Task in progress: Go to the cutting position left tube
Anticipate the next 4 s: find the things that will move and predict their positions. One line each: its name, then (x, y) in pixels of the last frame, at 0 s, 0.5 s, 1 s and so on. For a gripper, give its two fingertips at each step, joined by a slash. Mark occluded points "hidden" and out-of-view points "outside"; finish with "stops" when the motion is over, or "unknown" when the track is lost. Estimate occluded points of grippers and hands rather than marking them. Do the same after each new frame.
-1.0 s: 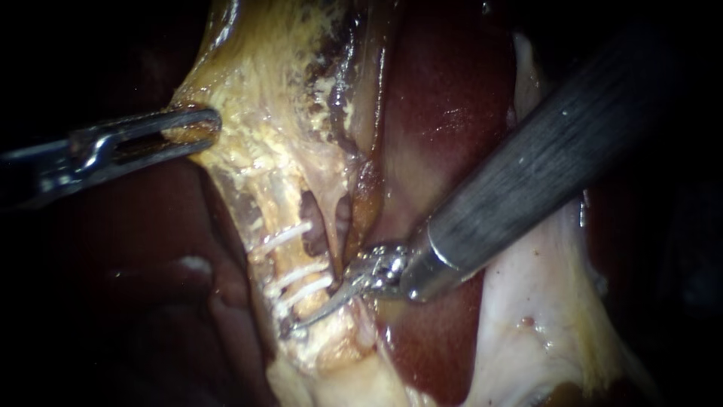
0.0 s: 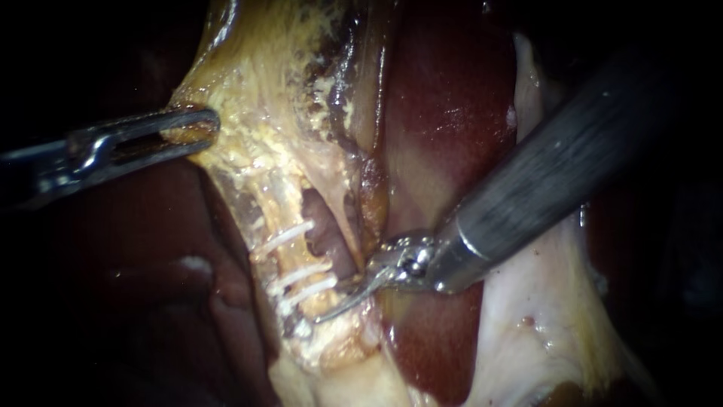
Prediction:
right gripper: (313, 322)/(310, 292) (348, 311)/(332, 282) (351, 288)/(336, 259) (325, 271)/(310, 242) (309, 268)/(297, 241) (291, 271)/(283, 244) (275, 286)/(268, 258) (259, 297)/(251, 268) (250, 297)/(241, 269)

